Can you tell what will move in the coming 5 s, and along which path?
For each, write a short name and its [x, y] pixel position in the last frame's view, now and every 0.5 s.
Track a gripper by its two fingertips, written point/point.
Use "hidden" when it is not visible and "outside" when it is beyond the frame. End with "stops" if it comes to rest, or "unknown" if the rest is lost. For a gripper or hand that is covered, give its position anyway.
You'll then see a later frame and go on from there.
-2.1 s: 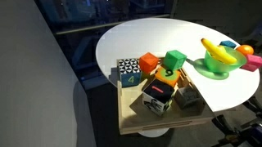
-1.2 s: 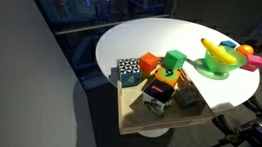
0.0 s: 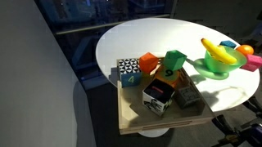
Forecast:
gripper: outside outside/[249, 23] [260, 15]/[248, 23] [251, 16]/[238, 24] [232, 25]/[220, 32] [220, 32]/[209, 39] [215, 34]/[205, 41] [215, 38]/[205, 44] [215, 41]/[205, 47] [212, 44]/[205, 49] [210, 43]/[206, 46]

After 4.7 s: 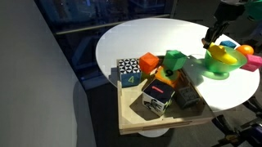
yellow banana: [219, 53] [220, 48] [229, 45] [237, 43] [232, 48] [224, 54] [213, 61] [204, 70] [199, 76] stops
gripper: [210, 45]/[205, 49] [211, 41]/[207, 43] [218, 36]/[214, 39] [225, 35]/[220, 37] [220, 38]/[214, 41] [212, 45]/[206, 47] [203, 50]/[197, 52] [206, 49]/[194, 52] [211, 41]/[195, 44] [222, 32]/[205, 35] [238, 27]/[221, 29]

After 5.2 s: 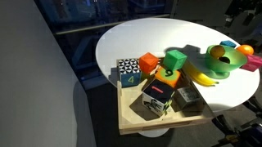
gripper: [244, 26]/[227, 28] [253, 28]/[237, 30] [254, 32]/[238, 36] [253, 33]/[237, 37] [252, 35]/[236, 39] [255, 40]/[239, 44] [257, 43]/[240, 47] [252, 47]/[237, 50] [250, 51]/[236, 53] [249, 51]/[236, 53] [250, 47]/[237, 49]

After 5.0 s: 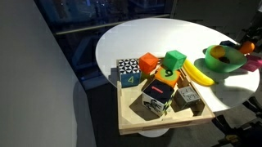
orange fruit: [246, 48] [245, 42] [244, 39] [244, 41] [240, 48] [237, 57] stops
gripper: [250, 47]/[237, 49] [250, 40]/[237, 43] [249, 37]/[237, 40] [248, 40]/[237, 44] [247, 43]/[235, 47] [248, 43]/[235, 47] [252, 42]/[239, 46] [252, 42]/[238, 47] [248, 44]/[235, 49] [246, 45]/[233, 50] [244, 44]/[231, 49]

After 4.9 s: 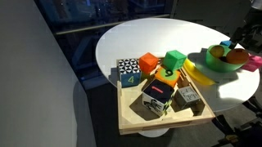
orange fruit: [237, 56] [238, 55] [238, 52] stops
green bowl: [226, 61] [227, 59] [227, 56] stops
small blue cube: [227, 46] [227, 46] hidden hidden hidden hidden hidden hidden hidden hidden [232, 39]
dark red plum: [224, 60] [225, 58] [225, 56] stops
gripper: [245, 44]/[231, 49] [243, 43]/[229, 48] [244, 41]/[230, 45] [244, 40]/[229, 43] [243, 36]/[229, 38] [245, 33]/[230, 35] [242, 36]/[227, 38] [239, 40]/[225, 42] [238, 43]/[225, 45] [235, 44]/[227, 46] [236, 38]/[228, 39]

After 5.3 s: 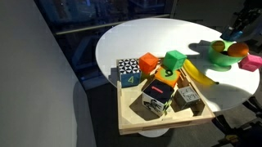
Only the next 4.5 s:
orange fruit: [238, 50] [238, 51] [238, 50] [239, 51] [241, 52] [242, 53] stops
small blue cube: [231, 34] [232, 32] [235, 33] [233, 37] [230, 43] [227, 48] stops
gripper: [237, 33]/[229, 35] [238, 30]/[230, 31] [241, 30]/[233, 32] [239, 37]/[233, 40] [239, 39]/[231, 43] [243, 36]/[233, 40] [253, 35]/[242, 39] outside/[251, 37] outside/[259, 37] outside/[260, 40]

